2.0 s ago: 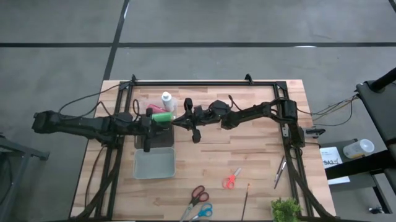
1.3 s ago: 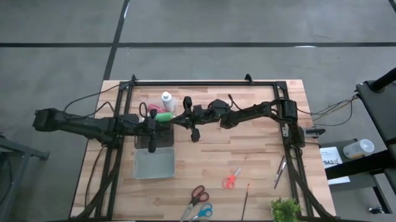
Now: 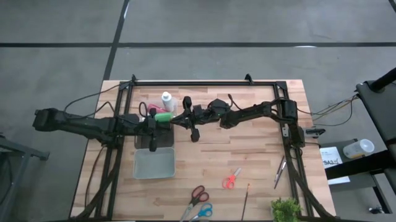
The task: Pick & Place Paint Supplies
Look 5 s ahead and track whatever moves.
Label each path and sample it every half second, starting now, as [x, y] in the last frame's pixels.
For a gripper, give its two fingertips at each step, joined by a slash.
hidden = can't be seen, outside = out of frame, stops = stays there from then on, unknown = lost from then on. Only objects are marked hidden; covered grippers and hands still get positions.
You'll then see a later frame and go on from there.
robot's left gripper: [172, 130]/[172, 131] [172, 130]/[172, 131] [172, 131]/[172, 131] [172, 131]/[172, 131] [172, 131]/[172, 131] [172, 131]/[172, 131] [172, 131]/[172, 131] [172, 131]/[172, 131] [172, 131]/[172, 131] [171, 131]/[172, 132] [153, 132]/[153, 133]
robot's right gripper: [170, 121]/[170, 121] [170, 121]/[170, 121] [168, 122]/[168, 122] [167, 122]/[167, 122] [167, 122]/[167, 122] [167, 122]/[167, 122] [167, 122]/[166, 121] [166, 120]/[166, 115] [167, 119]/[166, 115] [177, 120]/[178, 115] [183, 120]/[185, 116]

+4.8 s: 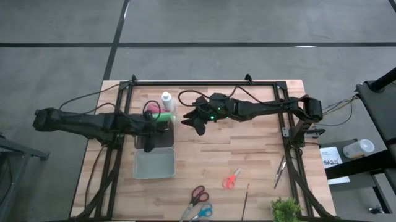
robot's left gripper: [164, 133]/[164, 133] [146, 135]/[146, 135] [145, 140]/[145, 141] [144, 142]/[144, 142] [146, 141]/[146, 142] [146, 142]/[147, 144] [148, 140]/[149, 144] [165, 128]/[165, 132] [168, 117]/[168, 122] [169, 121]/[169, 125] [167, 114]/[167, 119]
robot's right gripper: [182, 121]/[184, 117] [184, 118]/[187, 113] [184, 118]/[187, 113] [184, 118]/[187, 113] [184, 118]/[187, 113] [184, 118]/[187, 113] [184, 118]/[187, 113] [183, 117]/[186, 113] [178, 107]/[180, 102] [180, 113]/[179, 107] [201, 115]/[200, 108]

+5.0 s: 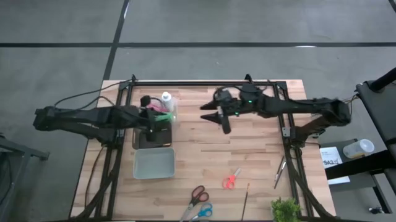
robot's left gripper: [167, 114]/[167, 119] [164, 114]/[165, 119] [165, 117]/[166, 121] [167, 119]/[168, 124] [167, 120]/[168, 124] [168, 124]/[168, 128] [167, 115]/[167, 119] stops
robot's right gripper: [201, 115]/[200, 108] [227, 119]/[228, 114] [231, 119]/[233, 114] [247, 112]/[252, 108] [256, 123]/[263, 119] [261, 137]/[268, 133] [268, 148]/[274, 143] [283, 162]/[289, 157] [280, 172]/[285, 166] [281, 176]/[285, 170] [283, 177]/[287, 171]

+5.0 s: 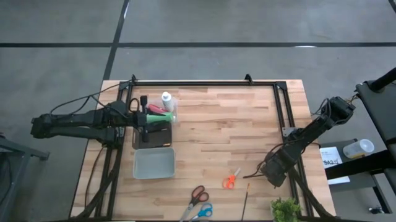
thin black paintbrush: hidden hidden hidden [252, 144] [251, 143] hidden hidden hidden hidden hidden [238, 126]
black paintbrush with silver ferrule: [280, 175] hidden hidden [268, 167] [263, 163] [254, 155] [248, 151] stops
robot's right gripper: [283, 177]/[287, 171] [279, 178]/[283, 172] [277, 176]/[280, 170] [272, 172]/[276, 167] [263, 165]/[268, 160] [255, 157]/[260, 153] [235, 138]/[239, 133] [221, 128]/[224, 122] [220, 128]/[223, 122] [220, 128]/[223, 122] [226, 130]/[227, 122]

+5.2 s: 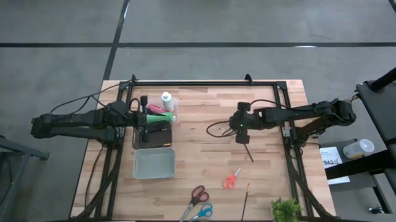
thin black paintbrush: [238, 126] [238, 126] [238, 126] [238, 126] [238, 126] [238, 126] [238, 126] [237, 126] [237, 127] [236, 129] [220, 129]
robot's right gripper: [233, 127]/[233, 119] [234, 124]/[233, 117] [235, 125]/[234, 118] [234, 127]/[233, 121] [235, 129]/[235, 123] [230, 130]/[230, 125] [230, 127]/[230, 127] [230, 127]/[230, 127] [231, 127]/[231, 127] [230, 128]/[230, 128] [218, 129]/[218, 129]

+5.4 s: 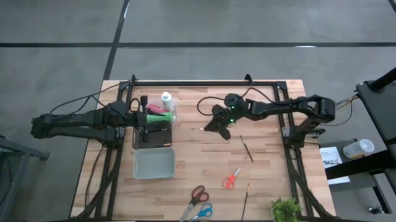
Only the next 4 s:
thin black paintbrush: [205, 129] [186, 129] [173, 129] [162, 129] hidden hidden hidden hidden hidden
robot's left gripper: [166, 116]/[166, 121] [166, 116]/[166, 121] [165, 119]/[165, 123] [163, 122]/[162, 126] stops
robot's right gripper: [204, 130]/[204, 130] [182, 127]/[182, 127] [167, 128]/[167, 128] [157, 128]/[157, 128] [151, 130]/[151, 130] stops

